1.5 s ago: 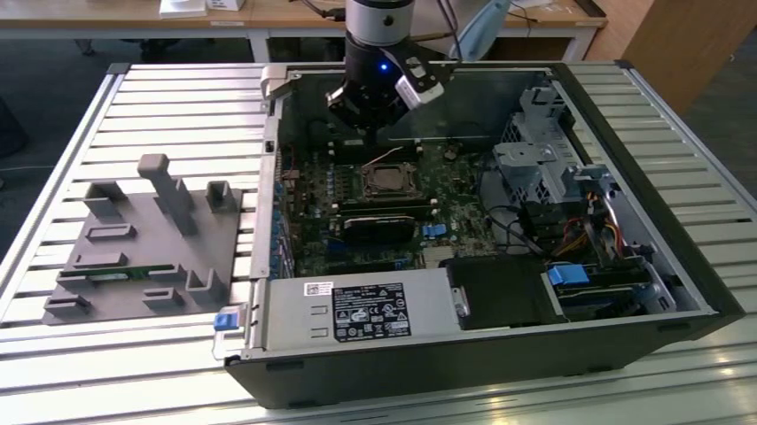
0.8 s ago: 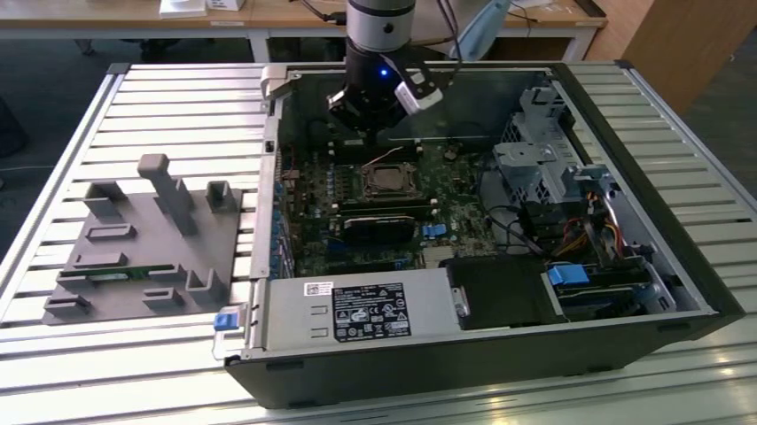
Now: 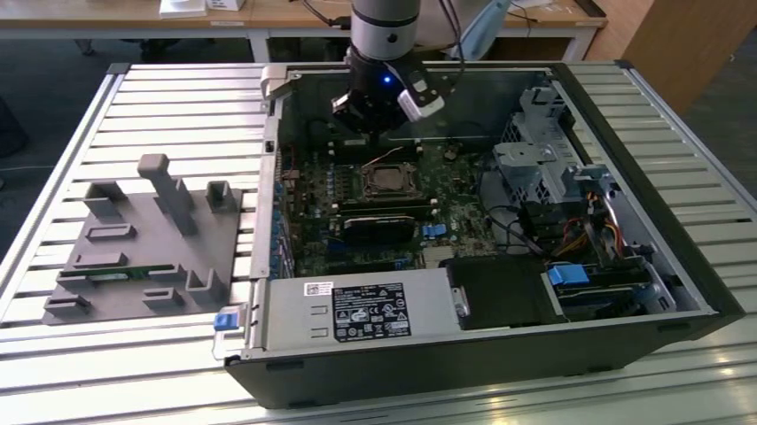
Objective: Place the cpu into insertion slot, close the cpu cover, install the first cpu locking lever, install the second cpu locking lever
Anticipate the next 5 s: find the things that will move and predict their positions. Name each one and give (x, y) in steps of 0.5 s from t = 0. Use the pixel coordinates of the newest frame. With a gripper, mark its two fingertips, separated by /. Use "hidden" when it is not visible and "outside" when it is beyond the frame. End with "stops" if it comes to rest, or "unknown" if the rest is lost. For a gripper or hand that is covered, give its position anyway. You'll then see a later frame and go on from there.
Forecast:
gripper: (372, 151)/(371, 151) (375, 152)/(374, 152) (379, 152)/(378, 152) (381, 152)/(380, 152) (383, 152)/(382, 152) (385, 152)/(385, 152) (386, 152)/(386, 152) (388, 152)/(387, 152) (390, 153)/(389, 153) (393, 155)/(392, 155) (394, 158)/(393, 158)

